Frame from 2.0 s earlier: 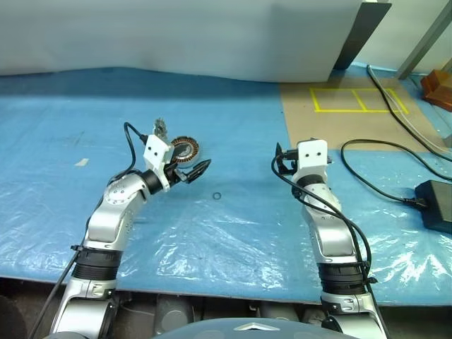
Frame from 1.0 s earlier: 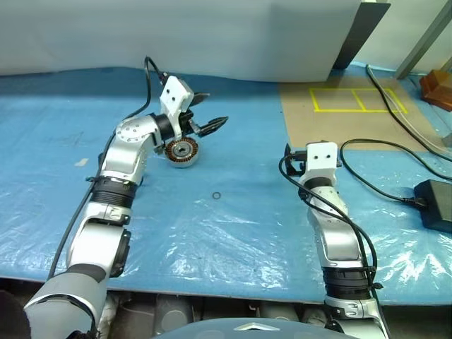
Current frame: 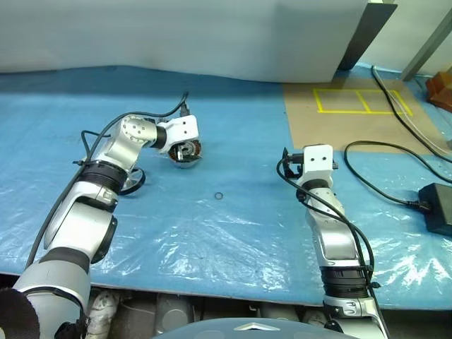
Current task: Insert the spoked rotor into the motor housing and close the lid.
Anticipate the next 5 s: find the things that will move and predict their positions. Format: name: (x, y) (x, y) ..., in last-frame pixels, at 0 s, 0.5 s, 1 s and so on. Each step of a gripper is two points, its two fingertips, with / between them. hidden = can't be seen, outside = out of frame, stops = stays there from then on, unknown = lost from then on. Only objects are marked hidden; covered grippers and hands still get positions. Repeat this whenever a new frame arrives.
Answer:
motor housing with copper coils: (185, 152) (186, 152) (187, 152) (186, 153) (186, 154) (189, 164) (193, 184) (197, 204) (198, 212) (189, 217) (196, 212)
round finned motor lid: (162, 131) (162, 131) (163, 131) (162, 131) (165, 131) (171, 136) (178, 153) (185, 169) (187, 177) (183, 182) (185, 179)
left gripper: (194, 134)/(201, 157) (188, 138)/(194, 162) (186, 140)/(191, 166) (182, 144)/(183, 169) (181, 147)/(181, 175) (186, 158)/(184, 185) (191, 180)/(184, 204) (196, 202)/(184, 222) (196, 209)/(183, 229) (188, 214)/(174, 234) (197, 209)/(178, 231)
right gripper: (285, 147)/(320, 144) (287, 153)/(321, 152) (285, 155)/(319, 154) (285, 157)/(318, 155) (284, 158)/(318, 156) (284, 157)/(318, 155) (285, 155)/(319, 152) (286, 152)/(321, 148) (276, 155)/(309, 149) (274, 157)/(307, 151) (271, 159)/(303, 152)

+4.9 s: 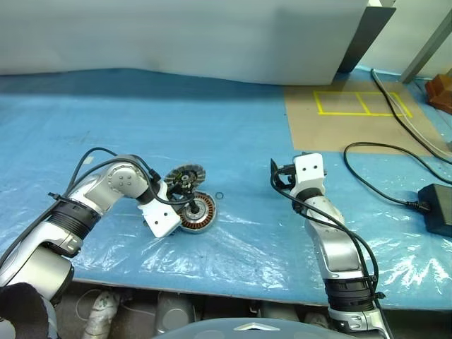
motor housing with copper coils: (196, 212) (197, 212) (197, 211) (197, 211) (194, 212) (190, 212) (189, 212) stops
round finned motor lid: (185, 179) (184, 181) (184, 182) (184, 180) (181, 181) (175, 182) (173, 182) stops
small black ring: (220, 196) (217, 196) (217, 196) (217, 196) (215, 196) (213, 196) hidden hidden hidden (209, 198) (209, 198)
left gripper: (197, 211)/(179, 230) (195, 202)/(173, 233) (183, 196)/(175, 233) (173, 211)/(170, 251) (166, 211)/(165, 249) (159, 211)/(158, 249) (156, 213)/(154, 252) (156, 214)/(152, 252) stops
right gripper: (271, 158)/(304, 152) (271, 161)/(302, 155) (251, 188)/(270, 168) (237, 208)/(247, 181) (226, 206)/(234, 177) (214, 203)/(221, 174) (213, 195)/(217, 181) (217, 194)/(220, 187) (214, 203)/(220, 186) (210, 213)/(220, 184) (207, 207)/(211, 188)

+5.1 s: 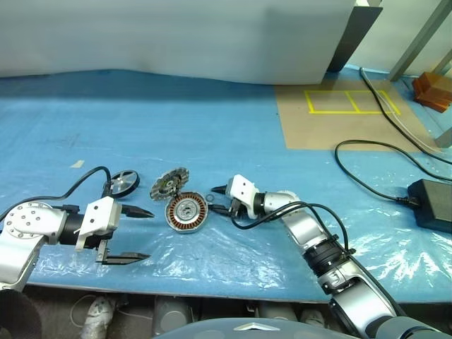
small black ring: (209, 198) (219, 195) (230, 193) (216, 198) (192, 209) (186, 210) stops
left gripper: (155, 216)/(150, 256) (156, 212)/(152, 252) (157, 208)/(152, 247) (155, 208)/(153, 246) (151, 210)/(153, 247) (148, 211)/(153, 250) (148, 213)/(153, 251) (162, 221)/(167, 254) (159, 218)/(164, 252) (161, 212)/(167, 246) (159, 212)/(166, 246)
right gripper: (207, 206)/(210, 189) (215, 200)/(219, 190) (226, 196)/(229, 187) (214, 201)/(216, 192) (193, 213)/(192, 203) (188, 215)/(186, 204) stops

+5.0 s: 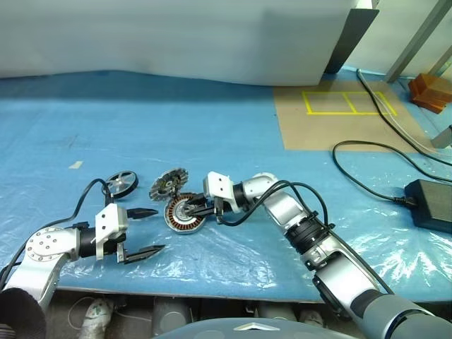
left gripper: (159, 212)/(166, 246) (160, 211)/(167, 243) (162, 211)/(169, 244) (163, 213)/(169, 245) (163, 212)/(170, 245) (164, 211)/(171, 243) (165, 209)/(172, 241) (165, 209)/(172, 241) (160, 204)/(169, 233) (160, 199)/(170, 230) (163, 197)/(174, 227)
right gripper: (188, 214)/(186, 203) (188, 214)/(186, 203) (189, 216)/(186, 203) (191, 216)/(187, 197) (194, 206)/(192, 189) (192, 204)/(190, 193) (191, 202)/(188, 197) (184, 209)/(181, 205) (189, 207)/(187, 203) (181, 204)/(179, 199) (184, 208)/(183, 204)

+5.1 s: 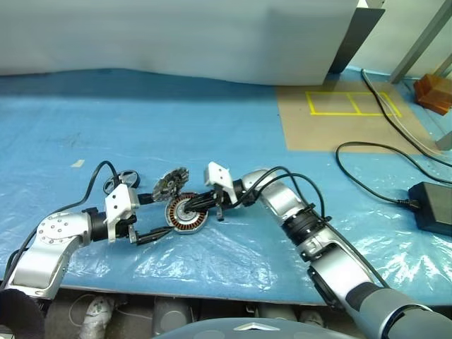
motor housing with copper coils: (186, 213) (188, 209) (188, 209) (191, 208) stops
round finned motor lid: (170, 184) (182, 177) (182, 176) (185, 175) stops
small black ring: (186, 210) (187, 206) (188, 205) (191, 205) stops
spoked rotor: (121, 184) (121, 184) (123, 183) (125, 182) (126, 182) (126, 184) (125, 188) (131, 184) (147, 190) (152, 197) (163, 212)
left gripper: (164, 196)/(175, 227) (148, 175)/(163, 201) (122, 164)/(133, 191) (122, 158)/(126, 185) (129, 167)/(129, 194) (131, 173)/(129, 201) (132, 178)/(129, 203) (137, 174)/(134, 198) (154, 179)/(148, 207) (158, 186)/(153, 214) (170, 200)/(166, 230)
right gripper: (185, 209)/(184, 205) (213, 190)/(213, 187) (228, 191)/(229, 188) (231, 193)/(231, 190) (233, 197)/(234, 194) (236, 198)/(237, 196) (237, 198)/(238, 196) (237, 201)/(238, 198) (243, 199)/(244, 197) stops

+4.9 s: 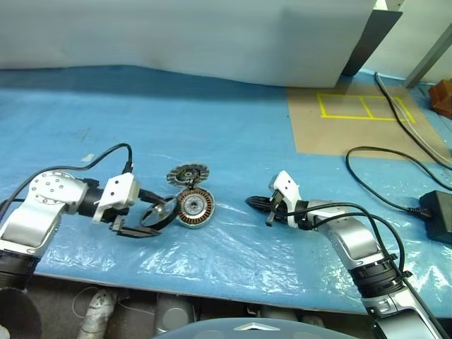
spoked rotor: (160, 214) (178, 202) (185, 197) (186, 197) (188, 199) (194, 204) (207, 223) (220, 250) stops
left gripper: (167, 202)/(161, 233) (181, 190)/(185, 220) (187, 186)/(191, 215) (188, 186)/(194, 214) (188, 188)/(194, 216) (183, 187)/(187, 220) (172, 182)/(176, 215) (173, 194)/(181, 225) (173, 227)/(177, 265) stops
right gripper: (245, 201)/(246, 198) (245, 202)/(246, 199) (245, 202)/(246, 199) (245, 202)/(246, 199) (244, 202)/(246, 199) (244, 204)/(245, 201) (240, 179)/(242, 176) (266, 242)/(263, 214) (245, 261)/(239, 219) (223, 261)/(218, 240) (220, 259)/(216, 238)

